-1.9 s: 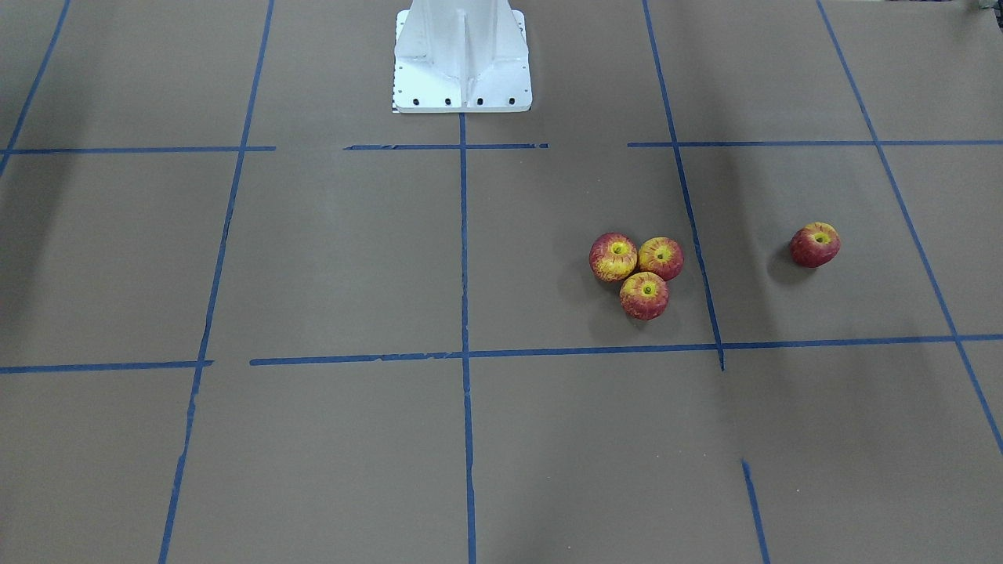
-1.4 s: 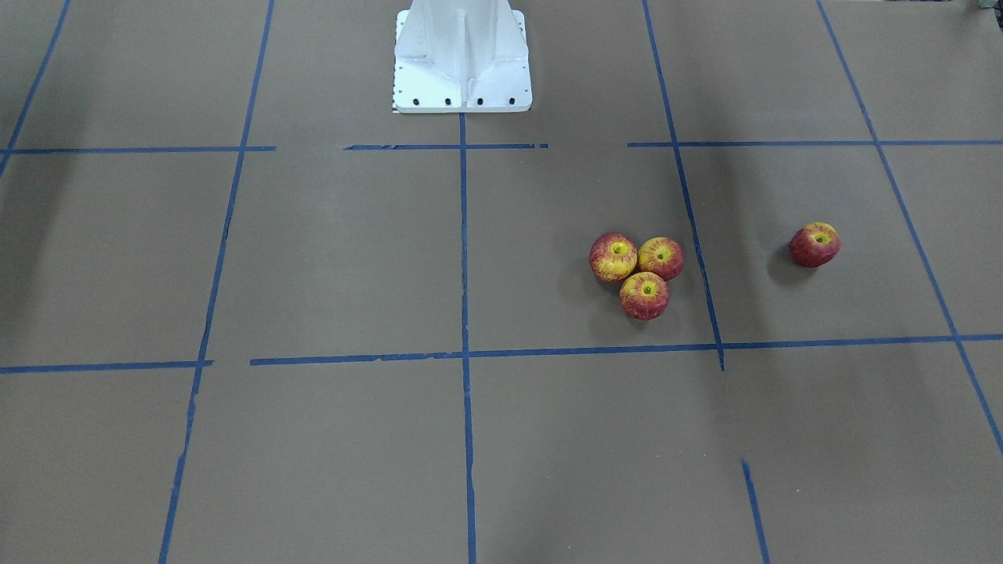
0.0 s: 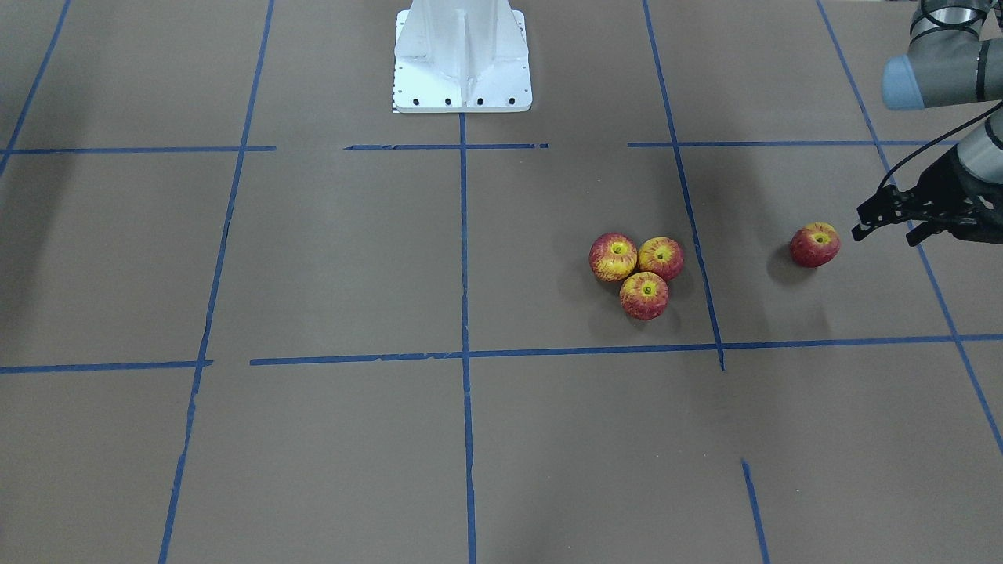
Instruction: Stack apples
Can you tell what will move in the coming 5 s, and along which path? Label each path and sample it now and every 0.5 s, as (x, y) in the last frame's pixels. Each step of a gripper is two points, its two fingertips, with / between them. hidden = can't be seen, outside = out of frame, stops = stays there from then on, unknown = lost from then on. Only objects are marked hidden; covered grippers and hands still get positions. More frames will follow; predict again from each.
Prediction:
red apple: (813, 244) (813, 244) (812, 245) (792, 248) (773, 251) (749, 253) (666, 246) (661, 248) stops
robot's left gripper: (906, 241)/(856, 236) (854, 240)/(805, 242) (833, 239)/(785, 242) (834, 245)/(788, 248) (824, 243)/(785, 244) (759, 254)/(721, 259) (676, 245)/(638, 251) (665, 243)/(626, 249) (668, 251)/(630, 257) (662, 251)/(624, 257) (662, 251)/(621, 256)

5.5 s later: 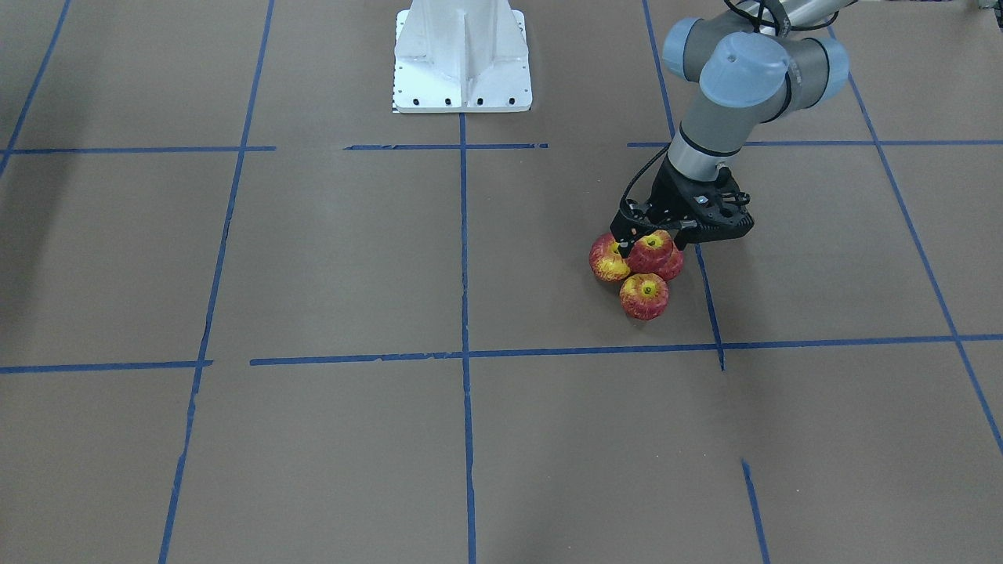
robot's left gripper: (676, 248)/(624, 255) (732, 204)/(672, 210) (876, 172)/(806, 172) outside/(952, 154) outside outside outside outside outside stops

